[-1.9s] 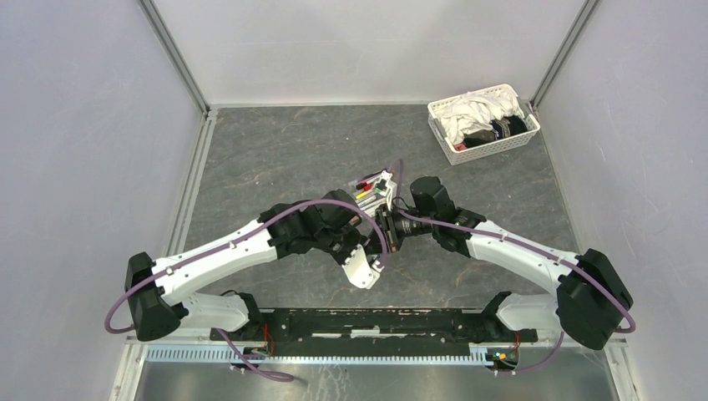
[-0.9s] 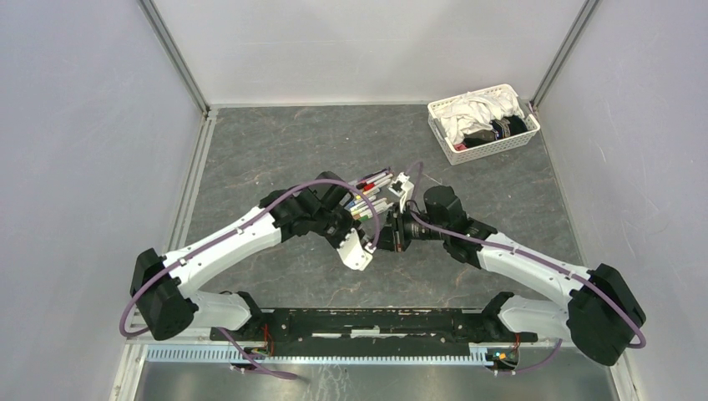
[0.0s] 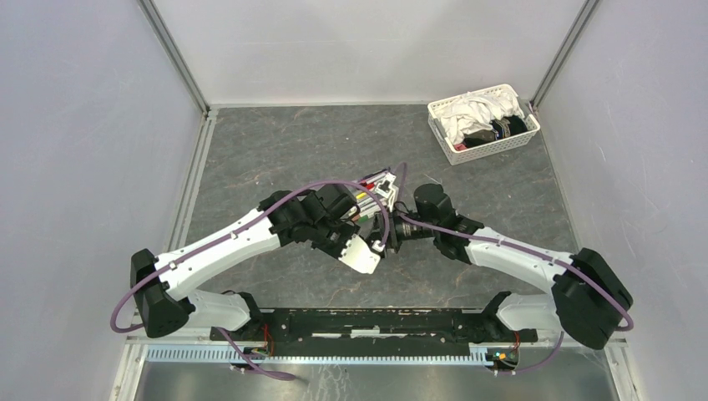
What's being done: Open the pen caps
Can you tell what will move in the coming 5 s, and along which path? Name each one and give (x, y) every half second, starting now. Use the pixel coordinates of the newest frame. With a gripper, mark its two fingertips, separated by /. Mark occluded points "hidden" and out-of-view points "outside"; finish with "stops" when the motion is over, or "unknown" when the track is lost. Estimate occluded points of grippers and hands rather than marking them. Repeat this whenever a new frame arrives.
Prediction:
thin white pen with blue tip: hidden hidden hidden hidden (375, 240) (369, 240) (368, 242) (392, 275) (376, 264) (368, 251) (363, 252)
robot's left gripper: (344, 242)/(344, 243) (349, 236)/(342, 249) (334, 227)/(327, 244) (338, 233)/(336, 237) (341, 235)/(339, 239) (338, 239)/(336, 243) (329, 233)/(327, 237) (296, 199)/(296, 199) (348, 229)/(342, 252) (345, 248)/(345, 251) (341, 246)/(340, 249)
robot's right gripper: (353, 257)/(360, 250) (347, 257)/(348, 256) (353, 261)/(354, 261) (353, 259)/(354, 259) (346, 259)/(348, 257) (340, 252)/(340, 252) (329, 245)/(329, 245) (383, 289)/(383, 288) (357, 262)/(357, 261) (347, 258)/(350, 249) (346, 262)/(347, 262)

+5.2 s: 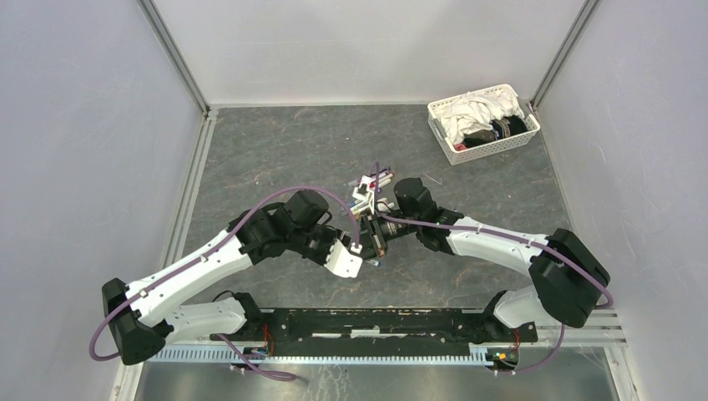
thin white pen with blue tip: (362, 253) hidden hidden (392, 278) (376, 255) (372, 245) (364, 253) (363, 250) (360, 243) hidden hidden
robot's left gripper: (342, 244)/(339, 253) (344, 242)/(343, 245) (329, 226)/(328, 230) (313, 222)/(313, 223) (349, 238)/(345, 254) (344, 248)/(344, 249) (348, 235)/(344, 246) (347, 240)/(346, 243) (343, 240)/(342, 241) (331, 226)/(330, 228) (310, 205)/(310, 207)
robot's right gripper: (345, 262)/(345, 261) (345, 256)/(345, 256) (334, 240)/(334, 240) (388, 290)/(389, 289) (355, 259)/(356, 257) (351, 261)/(353, 257) (350, 258)/(350, 258) (347, 257)/(347, 257) (340, 254)/(340, 254) (330, 241)/(330, 240) (322, 223)/(323, 223)

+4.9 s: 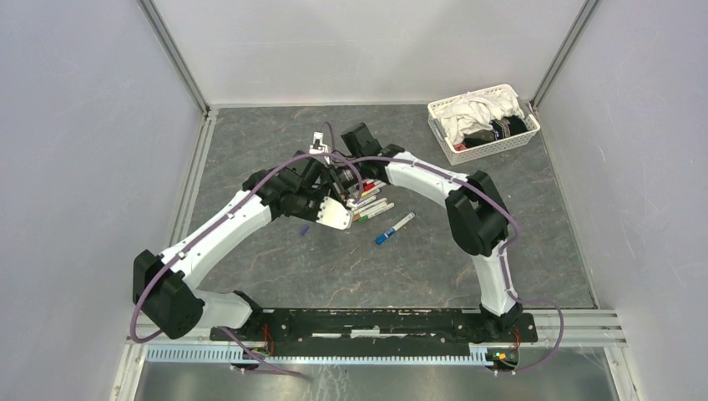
thin white pen with blue tip: hidden (389, 289) hidden hidden hidden hidden hidden hidden hidden (415, 286) (420, 244)
small translucent blue pen cap: hidden (367, 291) hidden hidden hidden hidden hidden hidden hidden (306, 228) hidden
robot's left gripper: (309, 203)/(309, 205) (290, 206)/(290, 206) (342, 229)/(336, 251) (343, 233)/(341, 243) (341, 235)/(341, 236) (339, 229)/(339, 230) (343, 225)/(339, 233) (342, 224)/(341, 226) (329, 215)/(328, 217) (259, 202)/(259, 204) (304, 211)/(303, 213)
robot's right gripper: (314, 217)/(314, 216) (382, 297)/(383, 297) (358, 256)/(359, 255) (350, 243)/(351, 243) (350, 241)/(351, 240) (343, 247)/(344, 246) (342, 248)/(343, 247) (340, 244)/(341, 243) (327, 233)/(328, 232) (395, 279)/(396, 278) (398, 260)/(399, 259)

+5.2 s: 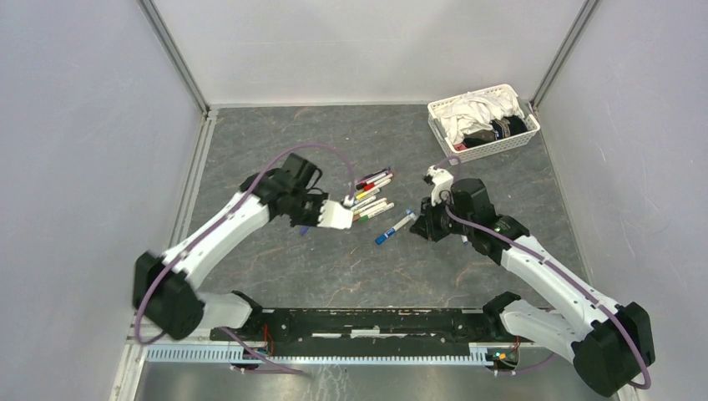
thin white pen with blue tip: (423, 222) hidden (447, 231) stops
white marker with green tip: (376, 212) (376, 212) (376, 212) (376, 212) (376, 212) (376, 212) (376, 216) (380, 221) (383, 226) (385, 231) (353, 193)
green marker cap: (363, 218) (363, 218) (363, 218) (363, 218) (363, 218) (363, 218) (365, 224) (376, 234) (383, 239) (391, 243) (357, 210)
white marker with blue cap: (395, 228) (395, 228) (395, 228) (395, 228) (395, 228) (395, 228) (395, 228) (398, 230) (408, 236) (418, 242) (432, 249)
robot's left gripper: (317, 217)/(317, 219) (319, 231)/(319, 233) (314, 222)/(318, 234) (305, 199)/(318, 223) (280, 171)/(302, 190) (281, 181)/(302, 200) (279, 185)/(300, 205) (278, 188)/(299, 207) (279, 188)/(299, 207) (278, 187)/(299, 207) (291, 188)/(311, 206)
robot's right gripper: (411, 228)/(413, 227) (438, 234)/(440, 233) (442, 230)/(447, 229) (445, 227)/(455, 226) (411, 191)/(422, 188) (372, 209)/(387, 196) (378, 212)/(391, 201) (379, 219)/(390, 209) (383, 220)/(391, 216) (383, 221)/(383, 221) (352, 180)/(352, 180)

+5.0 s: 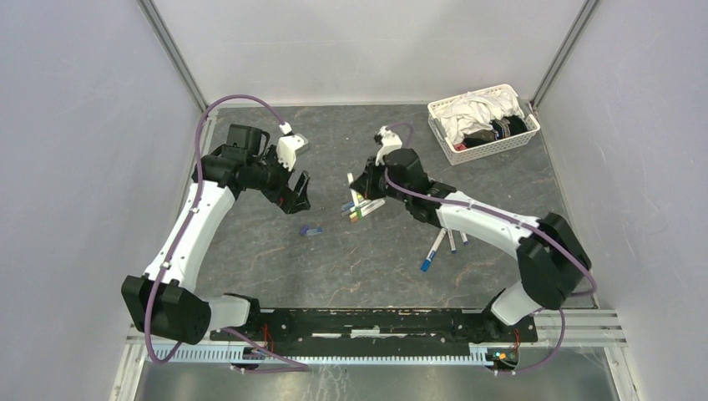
white marker with green tip: (354, 194) (334, 173) (329, 171) (330, 171) hidden hidden hidden hidden (375, 263) (409, 239) hidden
green marker cap: (358, 212) (331, 193) (323, 189) (322, 189) hidden hidden hidden hidden hidden hidden hidden
robot's left gripper: (290, 187)/(309, 205) (316, 191)/(327, 208) (327, 198)/(327, 198) (317, 203)/(317, 203) (301, 233)/(301, 233) (301, 231)/(301, 231) (308, 221)/(303, 238) (310, 233)/(310, 233) (301, 231)/(301, 232) (297, 223)/(297, 224) (292, 237)/(293, 240)
robot's right gripper: (353, 184)/(353, 184) (337, 159)/(337, 159) (330, 159)/(330, 159) (346, 170)/(358, 168) (335, 196)/(348, 188) (318, 238)/(325, 232) (317, 240)/(318, 240) (321, 242)/(321, 241) (360, 259)/(360, 258) (400, 241)/(402, 241) (439, 240)/(441, 240)

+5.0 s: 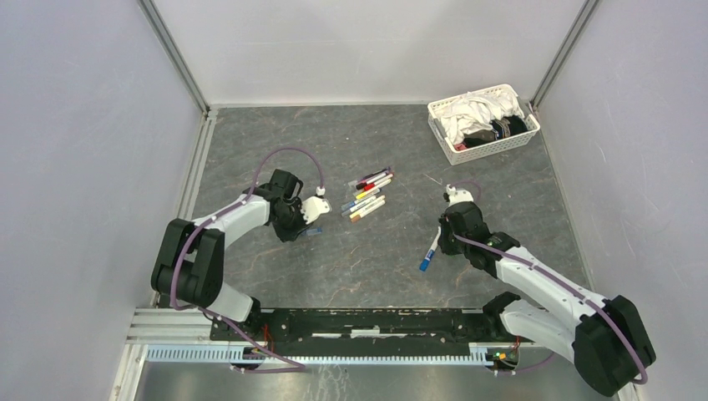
white marker with blue cap: (431, 249) (429, 248) (419, 241) (416, 239) (414, 238) (414, 238) (408, 232) (384, 208) (355, 182) (334, 171) (329, 172)
robot's left gripper: (293, 234)/(295, 239) (293, 220)/(306, 243) (293, 213)/(307, 236) (292, 213)/(306, 236) (290, 213)/(304, 236) (289, 213)/(303, 236) (282, 198)/(298, 223) (287, 197)/(303, 221) (306, 187)/(320, 210) (320, 203)/(329, 223) (327, 204)/(332, 221)
robot's right gripper: (441, 241)/(443, 240) (437, 240)/(440, 240) (431, 235)/(435, 235) (428, 232)/(439, 230) (436, 228)/(443, 227) (422, 231)/(436, 228) (407, 232)/(418, 232) (389, 215)/(389, 215) (348, 178)/(348, 178) (336, 169)/(336, 169) (331, 171)/(331, 171)

